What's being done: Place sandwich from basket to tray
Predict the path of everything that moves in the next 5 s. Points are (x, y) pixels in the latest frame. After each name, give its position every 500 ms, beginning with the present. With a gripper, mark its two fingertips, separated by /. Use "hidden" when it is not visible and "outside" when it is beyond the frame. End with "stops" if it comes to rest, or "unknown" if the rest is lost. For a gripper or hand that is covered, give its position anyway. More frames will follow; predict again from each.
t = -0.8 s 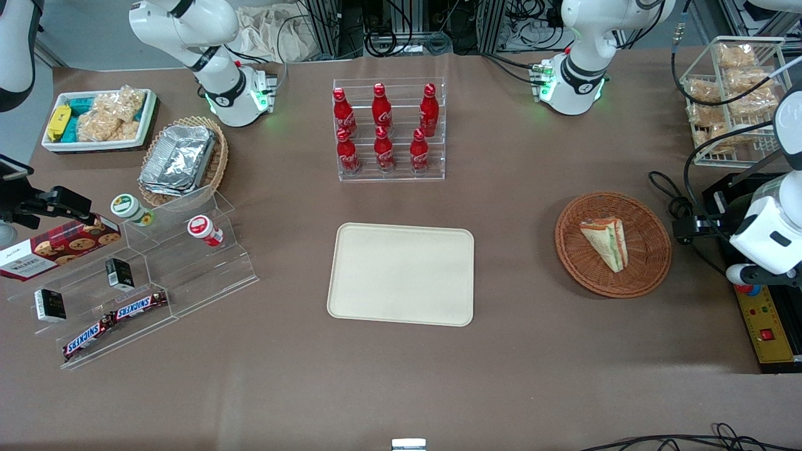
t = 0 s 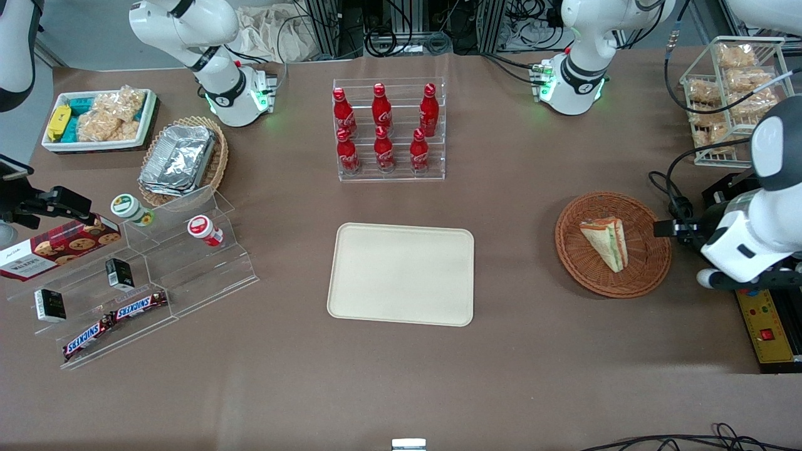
wrapped triangular sandwich: (606, 242) (606, 242) (606, 242) (606, 242) (608, 241) (611, 241) (610, 238) (558, 243) (513, 248) hidden hidden
gripper: (659, 236)/(708, 234) (633, 240)/(675, 236) (609, 235)/(646, 226) (601, 240)/(633, 227) (601, 246)/(625, 234) (612, 242)/(619, 239) (617, 235)/(623, 232) (551, 232)/(557, 231) (495, 251)/(501, 250) (464, 263)/(470, 263) (451, 268)/(458, 268)

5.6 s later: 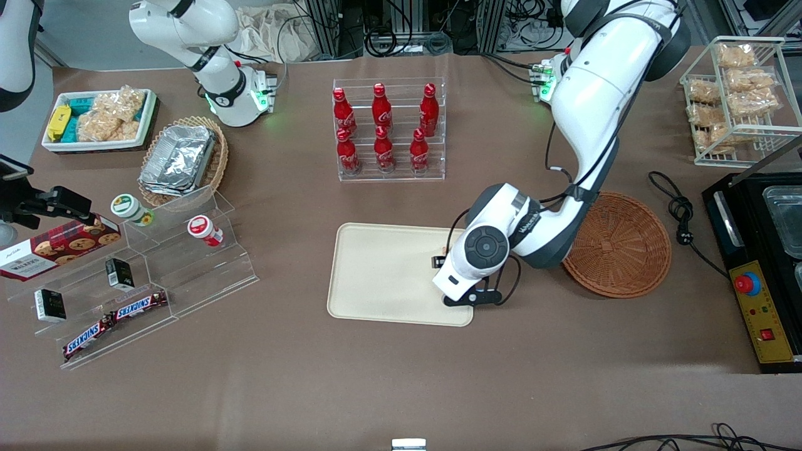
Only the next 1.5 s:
gripper: (446, 268)/(478, 265) (501, 266)/(541, 260) (572, 248)/(616, 249) (637, 236)/(686, 243)

